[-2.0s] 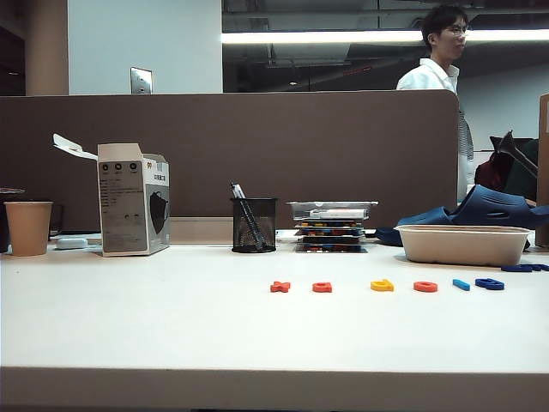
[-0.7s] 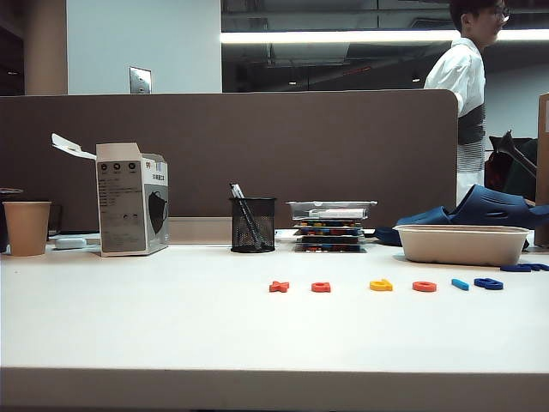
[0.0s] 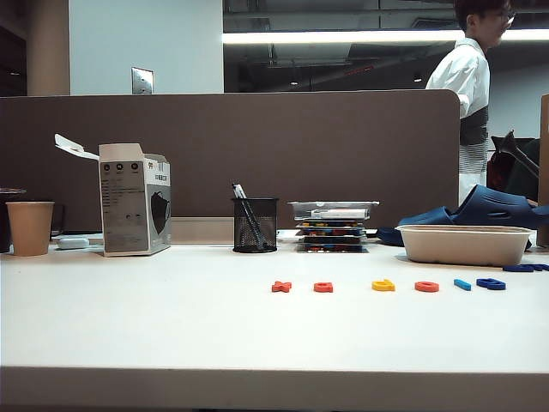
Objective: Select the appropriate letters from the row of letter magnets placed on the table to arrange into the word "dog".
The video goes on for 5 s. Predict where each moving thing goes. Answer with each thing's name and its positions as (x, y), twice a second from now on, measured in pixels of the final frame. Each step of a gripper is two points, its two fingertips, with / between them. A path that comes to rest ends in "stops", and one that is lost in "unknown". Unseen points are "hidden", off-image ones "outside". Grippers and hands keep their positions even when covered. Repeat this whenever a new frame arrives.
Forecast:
robot's right gripper: outside outside outside outside outside outside outside outside outside (524, 29)/(525, 30) (430, 133)/(441, 136)

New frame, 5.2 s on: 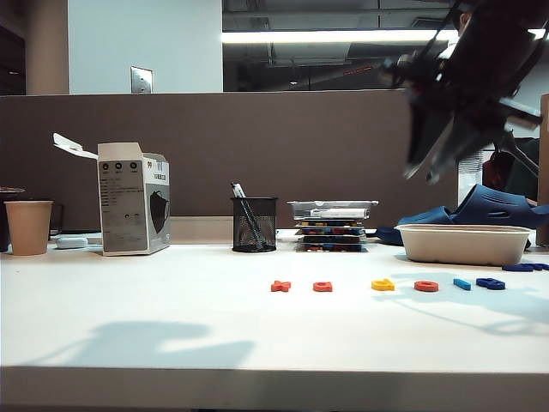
robot's right gripper: (416, 164)/(429, 168) (367, 223)/(394, 228) (368, 263)/(401, 268) (363, 278)/(396, 283) (362, 280)/(394, 284) (366, 283)/(399, 286) (368, 284)/(400, 287) (374, 285)/(397, 288) (374, 285)/(397, 287) (375, 285)/(398, 287) (382, 286)/(405, 288)

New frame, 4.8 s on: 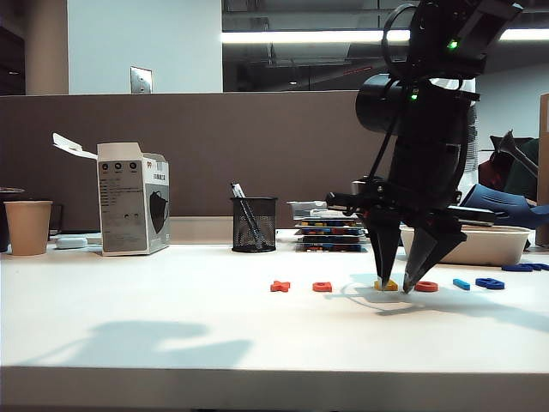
yellow letter d magnet: (386, 285) (386, 285) (386, 285) (386, 285) (386, 285) (386, 285) (386, 285) (386, 285) (386, 285) (388, 279) (391, 271)
robot's right gripper: (381, 286)/(405, 288) (360, 283)/(382, 288) (369, 289)/(392, 294) (361, 247)/(388, 252) (362, 249)/(398, 253) (364, 274)/(401, 277) (364, 281)/(401, 283) (369, 283)/(403, 285) (370, 283)/(403, 285) (376, 284)/(399, 286) (380, 284)/(396, 285)

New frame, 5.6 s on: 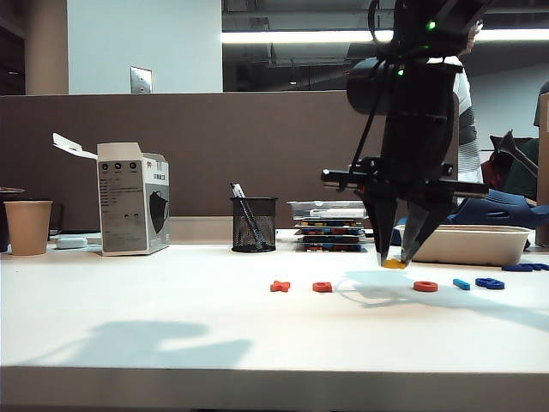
yellow letter d magnet: (394, 264) (342, 266) (355, 282) (320, 310) (316, 310) stops
robot's right gripper: (383, 262)/(401, 264) (334, 261)/(353, 264) (346, 279)/(367, 280) (311, 307)/(333, 307) (295, 308)/(331, 309) (293, 304)/(340, 304) (336, 221)/(377, 224) (393, 221)/(431, 221) (398, 252)/(434, 255) (404, 274)/(439, 276) (405, 284)/(440, 285)

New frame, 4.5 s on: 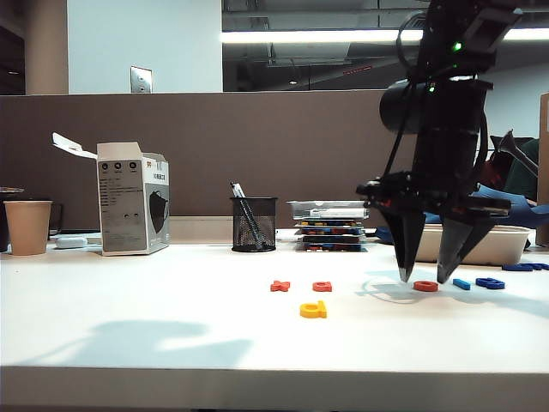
red letter o magnet: (425, 287) (425, 287) (426, 286) (429, 286) (429, 286) (431, 282) (432, 266) (400, 259) (376, 289) (371, 309) (356, 308)
robot's right gripper: (404, 276)/(439, 278) (405, 284)/(440, 285) (409, 286)/(439, 286) (417, 287)/(438, 286) (419, 286)/(436, 286) (421, 287)/(438, 286) (424, 256)/(441, 256) (391, 252)/(412, 254) (366, 294)/(389, 297) (360, 303)/(383, 306) (344, 301)/(366, 305)

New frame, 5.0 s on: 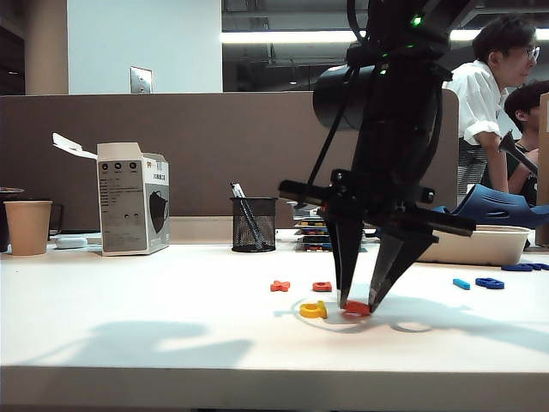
robot's right gripper: (343, 300)/(366, 304) (338, 305)/(373, 312) (351, 307)/(389, 312) (338, 239)/(380, 246) (417, 226)/(455, 229) (479, 237)/(516, 237) (477, 276)/(514, 275) (473, 282)/(509, 281) (472, 284)/(506, 283) (474, 286)/(509, 285) (474, 287)/(509, 287)

